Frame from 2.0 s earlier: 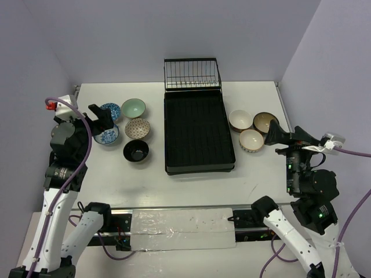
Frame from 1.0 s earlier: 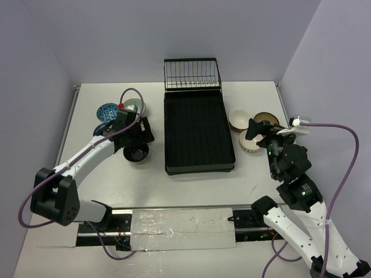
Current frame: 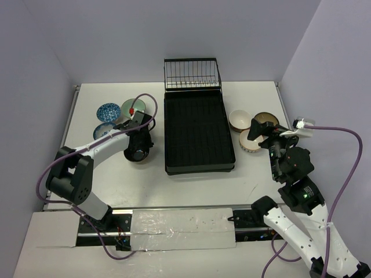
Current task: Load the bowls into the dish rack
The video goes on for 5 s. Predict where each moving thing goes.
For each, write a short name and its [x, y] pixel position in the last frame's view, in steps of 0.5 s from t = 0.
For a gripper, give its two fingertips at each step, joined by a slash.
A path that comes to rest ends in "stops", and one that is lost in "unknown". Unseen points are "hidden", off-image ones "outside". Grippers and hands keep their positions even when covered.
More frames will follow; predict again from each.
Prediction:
tan bowl with black interior: [136, 151] [136, 151] [136, 151] [145, 138] [179, 116] [213, 115] [221, 118] [219, 120] [219, 121] stops
robot's left gripper: [147, 147]/[150, 146] [147, 148]/[149, 148] [147, 149]/[149, 148] [148, 132]/[149, 132] [188, 105]/[188, 105] [212, 108]/[212, 108] [219, 110]/[219, 110] [215, 112]/[216, 112] stops

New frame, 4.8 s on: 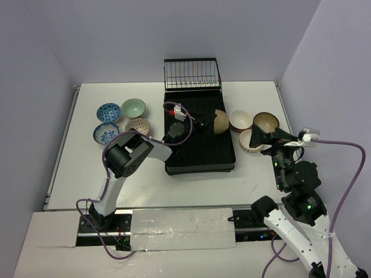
brown patterned bowl: [138, 129] [138, 129] [138, 129] [138, 129] [138, 129] [138, 129] [138, 129] [137, 130] [136, 128] [144, 119] [181, 109]
robot's left gripper: [216, 114]/[216, 114] [215, 114]/[215, 114] [214, 117]/[214, 116] [213, 120]/[215, 114] [203, 111]/[214, 102] [144, 111]/[164, 110] [136, 125]/[151, 127] [141, 132]/[150, 133] [147, 132]/[148, 132] [149, 118]/[149, 118] [181, 104]/[181, 104]

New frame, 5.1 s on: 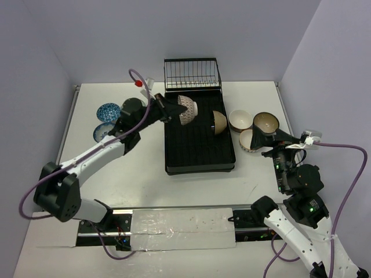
brown patterned bowl: [187, 110] [202, 116] [204, 119] [205, 123] stops
robot's left gripper: [185, 107]/[185, 107] [199, 113]/[199, 113] [201, 119]/[201, 119] [202, 121]/[202, 121] [203, 122]/[203, 122] [201, 122]/[202, 121] [192, 117]/[202, 113] [131, 112]/[149, 107] [112, 135]/[124, 132] [115, 136]/[122, 134] [119, 134]/[119, 134]

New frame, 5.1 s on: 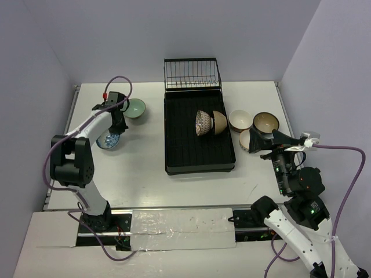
blue and white floral bowl: [108, 138] [141, 112] [185, 117] [192, 121] [191, 123] [190, 123] stops
robot's left gripper: [120, 133]/[120, 133] [146, 109]/[146, 109] [184, 114]/[184, 114] [190, 119]/[190, 119] [189, 121]/[189, 121] [188, 121]/[188, 120] [183, 123]/[187, 120] [184, 124]/[190, 121] [131, 101]/[147, 95] [109, 116]/[121, 114] [111, 117]/[121, 117]

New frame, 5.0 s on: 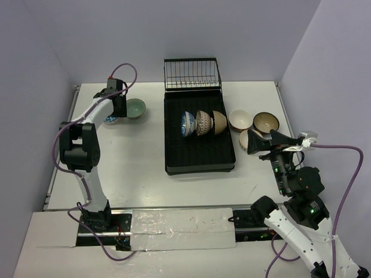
red patterned bowl with blue interior: [109, 114] [109, 114] [106, 119] [105, 120] [106, 120] [108, 114] [139, 111] [170, 113] [175, 118] [177, 124] [177, 125]
robot's left gripper: [110, 117]/[121, 117] [112, 120]/[120, 120] [115, 119]/[118, 119] [115, 119]/[116, 119] [117, 119]/[117, 119] [117, 112]/[117, 112] [140, 106]/[140, 106] [167, 111]/[167, 111] [173, 117]/[173, 117] [173, 121]/[173, 121] [174, 123]/[174, 123]

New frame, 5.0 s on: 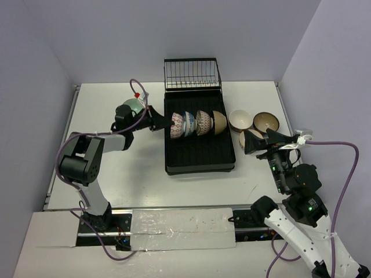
pale green bowl: [133, 108] [133, 108] [133, 108] [133, 108] [133, 108] [133, 108] [133, 109] [130, 112] [137, 114] [187, 112] [220, 132]
robot's left gripper: [174, 123]/[174, 123] [175, 123]/[175, 123] [176, 124]/[176, 123] [172, 123]/[175, 120] [142, 100]/[157, 96] [132, 112]/[145, 111] [135, 112]/[144, 112] [141, 111]/[142, 111] [143, 108]/[144, 108] [197, 114]/[197, 114] [222, 130]/[222, 130]

